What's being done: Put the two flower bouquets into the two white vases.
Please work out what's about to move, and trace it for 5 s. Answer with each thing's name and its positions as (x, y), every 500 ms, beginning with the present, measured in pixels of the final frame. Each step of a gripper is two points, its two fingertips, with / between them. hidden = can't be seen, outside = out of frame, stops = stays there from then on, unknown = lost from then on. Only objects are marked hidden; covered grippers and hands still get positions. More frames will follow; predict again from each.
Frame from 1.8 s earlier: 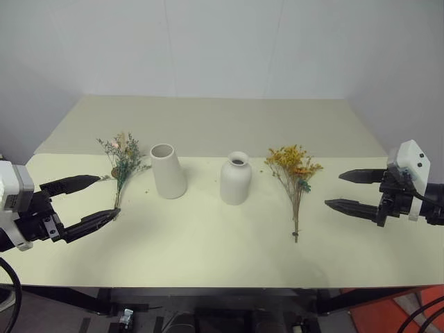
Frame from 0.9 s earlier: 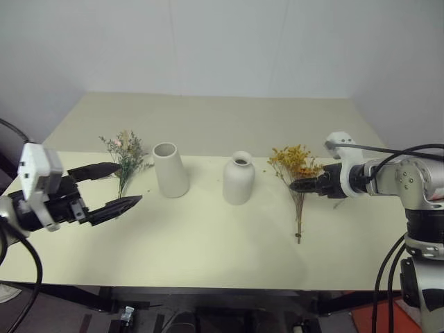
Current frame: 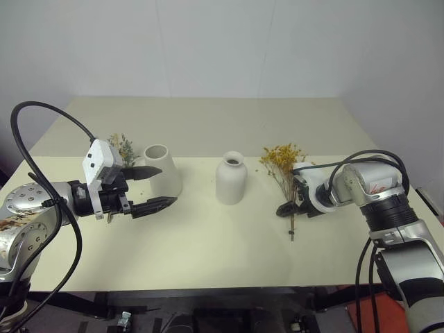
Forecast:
yellow flower bouquet: (286, 178) (275, 182) (295, 99) (265, 31) (241, 57) (238, 75) (236, 92) (236, 95) (236, 97) (234, 99) (234, 100)
left gripper: (162, 171)/(178, 198) (162, 171)/(177, 198) (157, 168)/(173, 196) (155, 155)/(170, 185) (155, 157)/(169, 186) (155, 152)/(171, 181) (156, 148)/(172, 177) (161, 143)/(177, 172) (166, 139)/(181, 168) (170, 136)/(185, 165) (170, 139)/(185, 168)
right gripper: (289, 204)/(276, 214) (287, 203)/(284, 207) (292, 143)/(289, 145) (255, 83)/(250, 85) (237, 117)/(232, 118) (236, 129)/(224, 133) (238, 137)/(216, 146) (238, 139)/(216, 147) (238, 141)/(217, 148) (237, 143)/(217, 149) (240, 148)/(221, 157)

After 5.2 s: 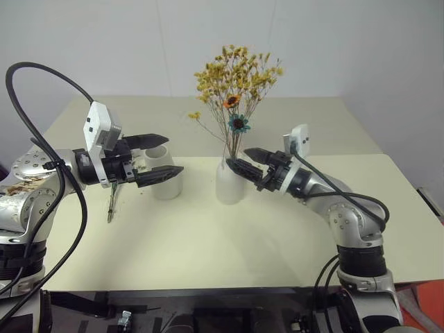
green flower bouquet: (119, 167) (119, 167) (119, 167) (121, 166) (121, 166) (120, 164) (119, 65) (150, 45) (157, 54) (157, 71) (169, 101)
left gripper: (169, 139)/(185, 168) (122, 133)/(148, 151) (108, 158)/(127, 169) (106, 169)/(129, 175) (109, 181)/(128, 186) (113, 185)/(119, 186) (113, 105)/(120, 107) (144, 86)/(153, 88) (158, 96)/(165, 98) (161, 115)/(168, 116) (157, 127)/(175, 137)
right gripper: (243, 151)/(225, 160) (261, 146)/(246, 166) (246, 150)/(235, 170) (240, 153)/(231, 173) (240, 153)/(231, 174) (241, 153)/(232, 174) (243, 153)/(233, 173) (224, 137)/(208, 157) (214, 142)/(197, 162) stops

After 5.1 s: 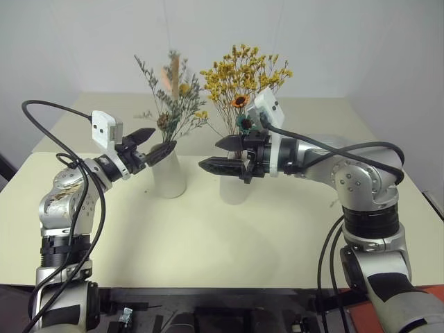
yellow flower bouquet: (242, 100) (242, 100) (242, 100) (241, 100) (240, 100) (240, 106) (240, 112) (235, 116) (234, 122) (246, 126) (251, 125)
green flower bouquet: (171, 108) (152, 125) (146, 131) (144, 132) stops
left gripper: (155, 129)/(176, 142) (144, 139)/(168, 159) (151, 138)/(176, 163) (171, 137)/(193, 161) (187, 132)/(206, 153) (187, 131)/(206, 151) (187, 131)/(206, 149) (187, 130)/(206, 148) (188, 131)/(206, 149) (185, 134)/(203, 152) (181, 137)/(198, 155)
right gripper: (215, 144)/(198, 164) (222, 148)/(206, 167) (240, 148)/(222, 164) (245, 142)/(225, 153) (236, 139)/(223, 144) (234, 144)/(224, 148) (233, 149)/(224, 152) (237, 151)/(224, 162) (249, 151)/(229, 174) (267, 159)/(251, 183) (275, 168)/(259, 190)

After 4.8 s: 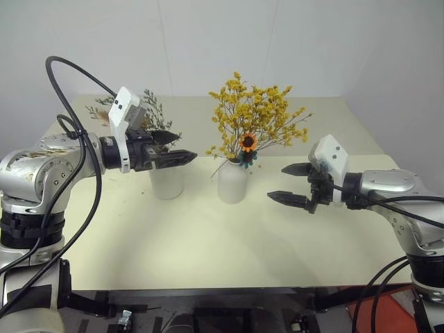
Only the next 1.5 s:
left gripper: (180, 137)/(198, 155) (181, 137)/(199, 156) (180, 138)/(197, 157) (171, 143)/(189, 162)
right gripper: (281, 170)/(267, 194) (266, 166)/(248, 183) (257, 157)/(237, 170) (268, 157)/(249, 172)

